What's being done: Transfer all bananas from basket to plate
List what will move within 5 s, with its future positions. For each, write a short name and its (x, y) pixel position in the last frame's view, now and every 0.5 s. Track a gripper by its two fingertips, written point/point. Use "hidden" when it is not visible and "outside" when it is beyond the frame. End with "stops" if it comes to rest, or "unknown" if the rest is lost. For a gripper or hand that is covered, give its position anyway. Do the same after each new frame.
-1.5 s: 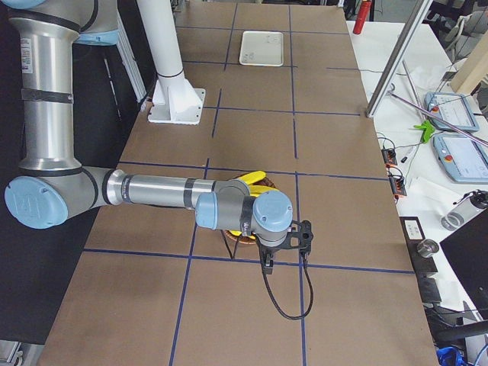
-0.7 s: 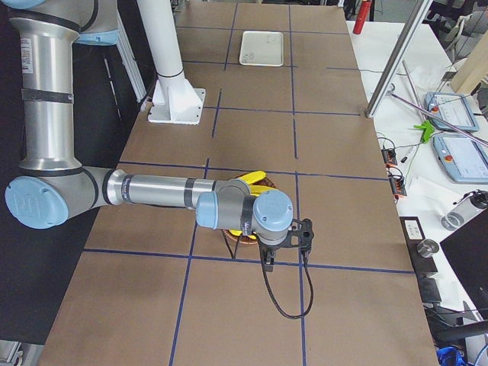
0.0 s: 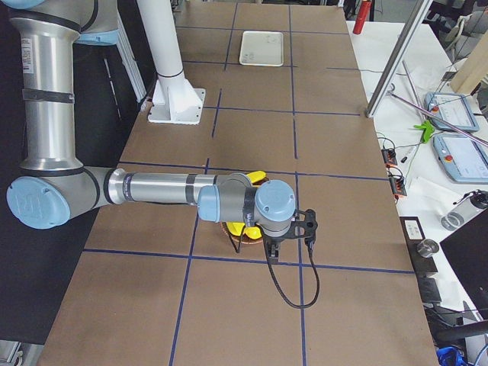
yellow banana: (245, 181) (245, 181) (245, 181) (245, 181) (245, 181) (245, 181) (245, 181) (245, 181) (246, 181) (248, 176) (253, 162)
robot's right gripper: (275, 227)/(274, 255) (281, 189)/(286, 215) (275, 171)/(284, 194) (268, 151)/(274, 172) (249, 157)/(257, 175) (240, 168)/(247, 181) (239, 173)/(246, 186) (238, 175)/(245, 188) (238, 178)/(244, 189) (240, 178)/(243, 184) (243, 161)/(246, 168)

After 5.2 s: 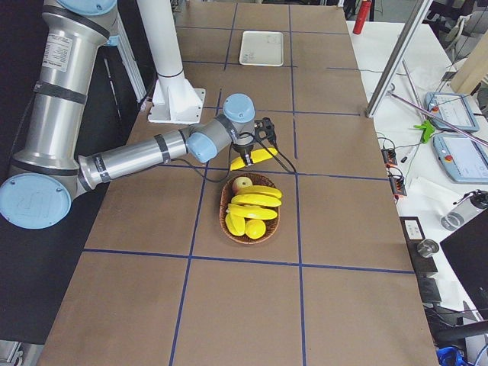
yellow banana: (254, 158) (264, 127) (270, 102) (266, 90) (263, 77) (261, 71) (260, 69) (262, 68) (270, 62) (278, 56) (271, 42)
robot's left gripper: outside outside/(285, 4) (290, 25)/(293, 26) (284, 48)/(290, 45) (276, 56)/(283, 51) (263, 68)/(268, 64) (259, 74)/(263, 70) (261, 76)/(262, 74) (267, 75)/(269, 74) (284, 60)/(286, 61) (276, 38)/(277, 40)
robot's right gripper: (247, 152)/(249, 160) (262, 120)/(263, 128) (262, 95)/(262, 102) (254, 74)/(254, 81) (249, 69)/(249, 77) (248, 67)/(248, 75) (247, 67)/(247, 74) (247, 64)/(246, 75) (246, 59)/(245, 78) (250, 64)/(248, 84) (253, 79)/(252, 96)

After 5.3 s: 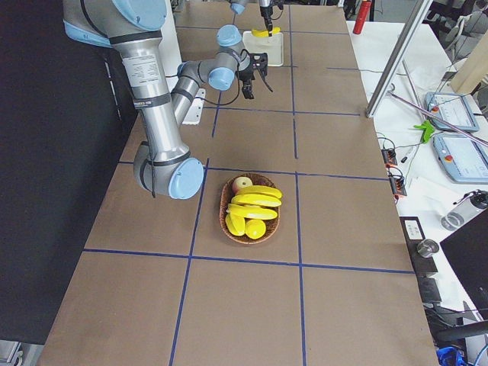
robot's left gripper: (272, 33)/(273, 35) (271, 33)/(272, 35) (270, 30)/(272, 35) (273, 22)/(275, 27) stops
robot's right gripper: (253, 81)/(252, 98) (253, 81)/(253, 98) (255, 82)/(254, 99) (261, 91)/(261, 109) (259, 128)/(262, 147) (244, 168)/(247, 190) (240, 186)/(239, 209) (241, 191)/(240, 213) (244, 195)/(243, 218) (241, 196)/(240, 218) (237, 201)/(235, 220)

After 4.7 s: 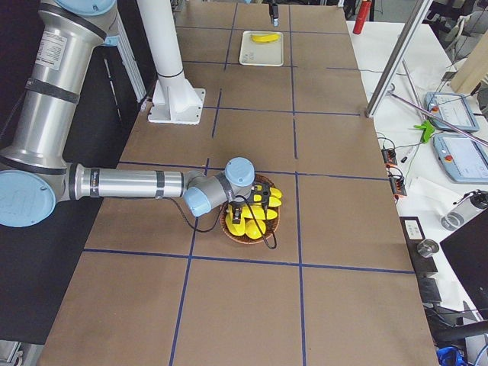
yellow banana: (252, 212) (253, 212) (253, 212) (257, 209) (263, 202) (270, 196) (279, 162) (288, 117) (288, 90) (277, 82) (266, 75)
robot's left gripper: (275, 23)/(278, 25) (275, 23)/(278, 25) (275, 23)/(278, 26) (275, 23)/(278, 26) (275, 23)/(278, 26) (275, 23)/(278, 26) (275, 23)/(278, 26) (280, 28)/(286, 28) (279, 36)/(286, 34) (275, 52)/(281, 49) (267, 66)/(273, 63)
robot's right gripper: (239, 198)/(237, 219) (236, 202)/(235, 219) (239, 204)/(237, 220) (241, 206)/(240, 221) (243, 206)/(243, 216) (252, 196)/(251, 206) (269, 163)/(270, 173) (286, 110)/(286, 119) (266, 85)/(267, 93) (251, 77)/(252, 84) (249, 74)/(250, 80)

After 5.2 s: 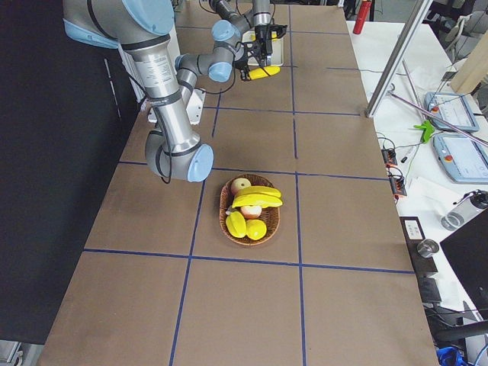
yellow banana: (263, 72) (263, 72) (262, 72) (265, 70) (265, 60) (265, 50) (265, 40) (265, 40) (264, 43) stops
robot's left gripper: (265, 70)/(271, 66) (264, 75)/(269, 73) (266, 77)/(268, 76) (270, 75)/(272, 75) (275, 65)/(277, 66) (271, 47)/(272, 49) (268, 39)/(269, 41) (268, 38)/(270, 43) (266, 32)/(269, 38) (271, 34)/(275, 39) (268, 44)/(273, 49)
robot's right gripper: (249, 73)/(250, 80) (248, 72)/(249, 79) (248, 71)/(249, 79) (247, 61)/(249, 79) (252, 61)/(253, 79) (258, 66)/(258, 84) (260, 69)/(260, 86) (261, 71)/(262, 88) (262, 89)/(263, 107) (257, 124)/(261, 143) (249, 165)/(254, 185)

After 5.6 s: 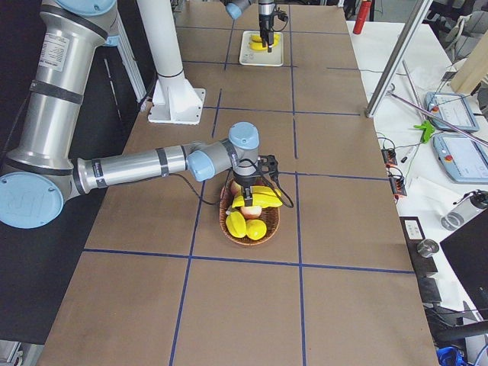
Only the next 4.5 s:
yellow banana: (257, 201) (257, 201) (257, 201) (257, 201) (257, 200) (257, 200) (258, 199) (263, 188) (276, 156) (281, 109)
robot's right gripper: (245, 186)/(248, 205) (249, 191)/(251, 206) (249, 193)/(252, 208) (249, 194)/(252, 209) (249, 194)/(252, 208) (249, 196)/(251, 208) (248, 199)/(250, 206) (250, 190)/(251, 198) (266, 157)/(267, 165) (270, 104)/(269, 111)

